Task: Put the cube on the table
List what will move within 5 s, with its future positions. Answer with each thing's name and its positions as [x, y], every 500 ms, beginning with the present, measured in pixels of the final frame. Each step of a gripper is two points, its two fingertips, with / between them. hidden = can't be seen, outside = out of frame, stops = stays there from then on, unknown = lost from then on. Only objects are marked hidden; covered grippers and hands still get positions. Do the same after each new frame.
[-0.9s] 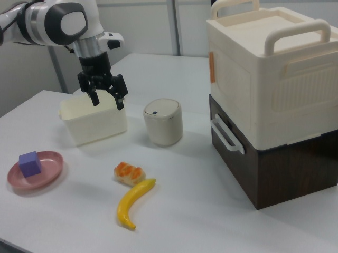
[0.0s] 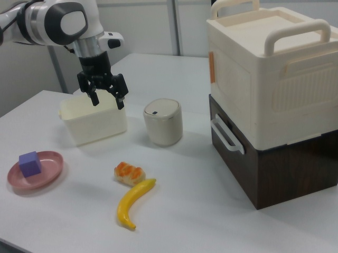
purple cube: [30, 164] [30, 164] [30, 164] [30, 164] [30, 164] [30, 164] [30, 164] [30, 164] [34, 162] [51, 154] [67, 145]
gripper: [123, 109]/[100, 106] [123, 107]/[100, 104] [123, 107]/[101, 104] [123, 108]/[100, 105] [103, 106]/[79, 105] [68, 116]/[43, 118] [48, 144]/[23, 148] [41, 156]/[15, 162] [44, 163]/[20, 169] [38, 161]/[24, 165] [57, 144]/[43, 146]

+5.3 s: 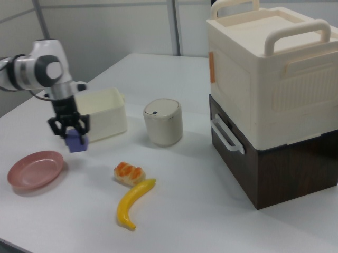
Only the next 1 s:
purple cube: [76, 140] [98, 140] [119, 141]
gripper: [83, 145]/[70, 146] [125, 138]/[104, 138] [134, 119]/[112, 118]

